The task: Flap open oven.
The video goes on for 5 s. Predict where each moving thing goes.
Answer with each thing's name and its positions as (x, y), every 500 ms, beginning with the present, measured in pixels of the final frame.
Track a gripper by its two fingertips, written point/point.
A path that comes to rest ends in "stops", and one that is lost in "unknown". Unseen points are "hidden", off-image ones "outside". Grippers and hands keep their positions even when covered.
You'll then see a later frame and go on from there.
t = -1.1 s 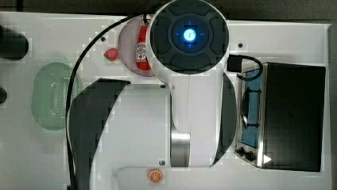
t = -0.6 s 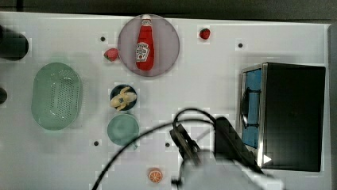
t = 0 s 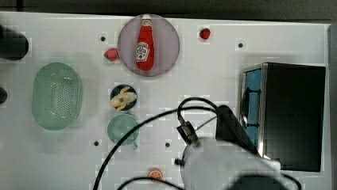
blue oven door with black handle: (251, 109) (251, 109) (251, 109) (251, 109) (251, 109) (251, 109) (251, 109) (244, 108) (232, 107) (223, 105) (223, 105)
robot gripper: (215, 164)/(232, 151) (237, 145)/(250, 131) (263, 127)/(272, 113) (265, 122)/(273, 108) (266, 117)/(271, 103) (262, 113)/(266, 100) (252, 109)/(253, 101) (237, 108)/(237, 103) (221, 108)/(221, 103) (207, 108)/(207, 103) (200, 100)/(200, 93)

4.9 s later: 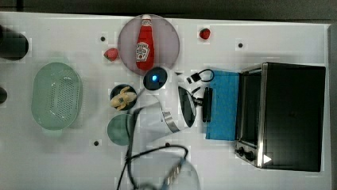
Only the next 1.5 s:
robot gripper: (204, 104)/(204, 100) (193, 91)/(193, 76) (207, 95)/(207, 76) (217, 97)/(217, 76)

